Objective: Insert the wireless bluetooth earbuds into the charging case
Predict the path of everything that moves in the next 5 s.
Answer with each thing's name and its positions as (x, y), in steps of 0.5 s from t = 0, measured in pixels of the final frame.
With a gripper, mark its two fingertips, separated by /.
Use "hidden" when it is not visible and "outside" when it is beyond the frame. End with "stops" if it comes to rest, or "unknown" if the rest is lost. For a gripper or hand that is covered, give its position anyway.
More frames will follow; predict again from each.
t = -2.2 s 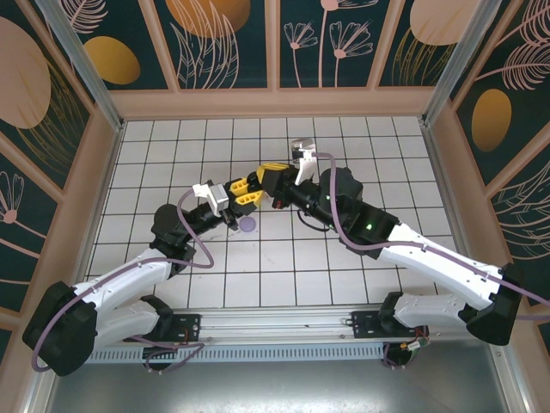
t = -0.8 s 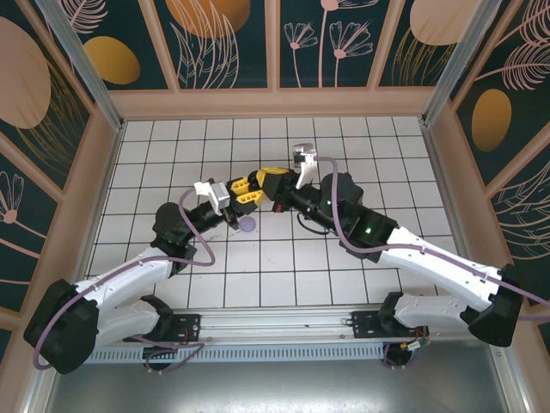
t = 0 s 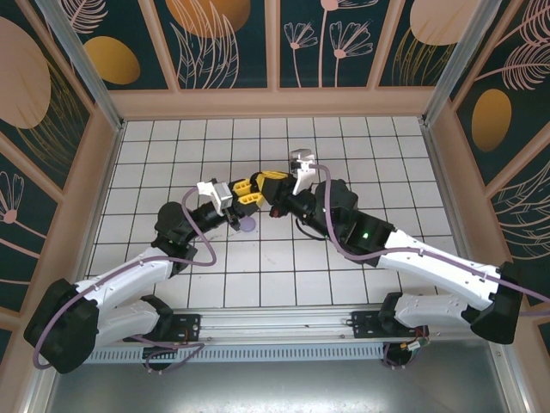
black charging case: (258, 181) (259, 181) (259, 181) (260, 181) (265, 187) (264, 186) (256, 192) (248, 198) (248, 202) stops
robot's left gripper: (260, 184)/(263, 190) (261, 184)/(264, 190) (259, 179)/(262, 184) (261, 184)/(264, 190) (264, 189)/(267, 195) (264, 185)/(267, 190) (245, 182)/(249, 183) (248, 200)/(252, 199) (246, 205)/(250, 204) (240, 202)/(247, 199) (221, 179)/(232, 177)
robot's right gripper: (262, 177)/(262, 177) (260, 182)/(268, 179) (258, 170)/(279, 164) (266, 143)/(275, 142) (261, 166)/(263, 166) (292, 174)/(301, 174) (298, 188)/(310, 189) (294, 190)/(307, 192) (292, 192)/(305, 194) (284, 190)/(302, 193) (279, 180)/(301, 182)

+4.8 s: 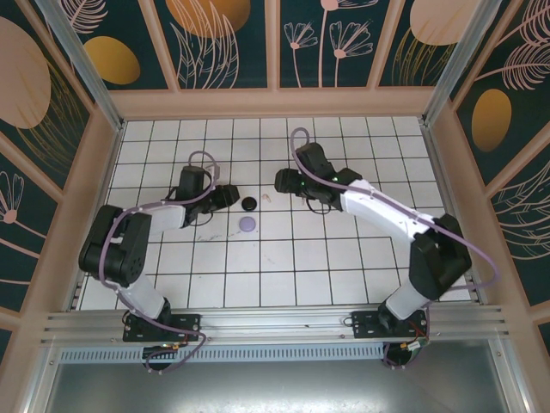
pink charging case: hidden hidden hidden (283, 186) (283, 186) hidden hidden (279, 177) (271, 176) hidden hidden
robot's left gripper: (230, 196)/(238, 193) (206, 165)/(229, 161) (189, 156)/(217, 153) (182, 155)/(211, 151) (187, 156)/(215, 153) (206, 166)/(228, 163) (244, 183)/(257, 184) (258, 186)/(266, 188) (263, 182)/(269, 184) (266, 178)/(271, 180) (268, 176)/(271, 177)
robot's right gripper: (281, 181)/(302, 184) (276, 178)/(297, 180) (273, 180)/(294, 179) (277, 188)/(294, 185) (279, 186)/(291, 184) (279, 182)/(291, 183) (282, 173)/(293, 178) (275, 171)/(284, 180) (268, 171)/(276, 179) stops

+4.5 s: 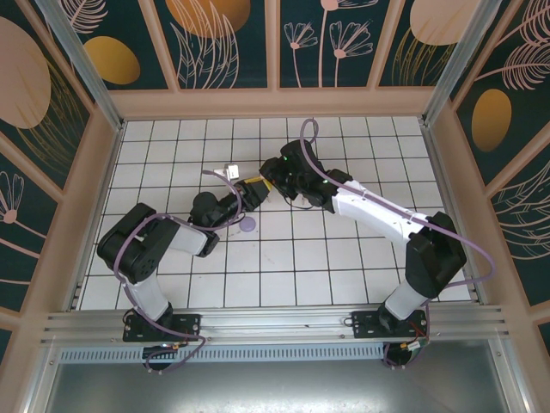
pink charging case: hidden hidden (269, 174) (273, 177) (277, 181) (280, 184) (281, 186) (282, 188) (282, 188) (284, 187) (286, 182)
robot's left gripper: (266, 178)/(271, 180) (268, 176)/(271, 177) (269, 176)/(271, 177) (272, 180)/(274, 181) (277, 190)/(278, 192) (278, 188)/(280, 190) (278, 188)/(279, 190) (280, 192)/(280, 194) (280, 192)/(281, 194) (281, 192)/(281, 194) (279, 187)/(282, 195)
robot's right gripper: (264, 171)/(273, 179) (266, 169)/(274, 178) (267, 160)/(282, 175) (298, 164)/(315, 171) (283, 181)/(296, 177) (284, 188)/(294, 184) (297, 182)/(306, 181) (293, 190)/(298, 187) (289, 193)/(294, 191) (288, 190)/(290, 188) (289, 186)/(289, 186)

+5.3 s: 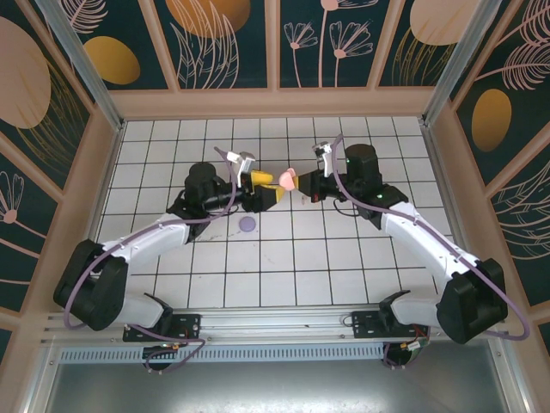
pink charging case: (288, 180) (294, 186) (288, 191) (281, 190) (280, 189) (280, 188) (281, 186) (257, 174) (237, 164) (231, 160) (227, 157)
robot's left gripper: (272, 178)/(282, 190) (276, 172)/(284, 187) (280, 187)/(284, 200) (279, 191)/(283, 201) (279, 193)/(282, 201) (279, 193)/(282, 200) (282, 193)/(283, 196) (265, 179)/(267, 183) (238, 166)/(242, 169) (231, 161)/(236, 164) (231, 161)/(236, 164)
robot's right gripper: (295, 180)/(295, 180) (303, 185)/(303, 185) (295, 190)/(295, 190) (289, 189)/(289, 189) (287, 190)/(287, 189) (286, 189)/(287, 189) (286, 186)/(290, 182) (298, 172)/(312, 163) (285, 195)/(298, 192) (266, 193)/(277, 189) (262, 193)/(273, 189)

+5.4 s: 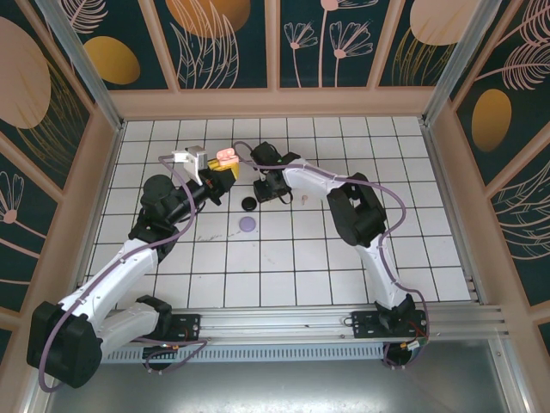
pink charging case: (227, 157) (227, 157) (227, 157) (227, 157) (229, 160) (232, 176) (247, 183) (251, 183) stops
robot's left gripper: (231, 161)/(236, 164) (231, 161)/(236, 164) (231, 161)/(236, 163) (232, 161)/(236, 163) (234, 161)/(238, 164) (235, 178)/(240, 183) (256, 186)/(259, 193) stops
robot's right gripper: (262, 196)/(272, 193) (263, 197)/(272, 194) (263, 197)/(269, 195) (267, 199)/(270, 198) (274, 170)/(277, 169) (283, 144)/(287, 143) (259, 169)/(263, 167) (250, 181)/(253, 178) stops

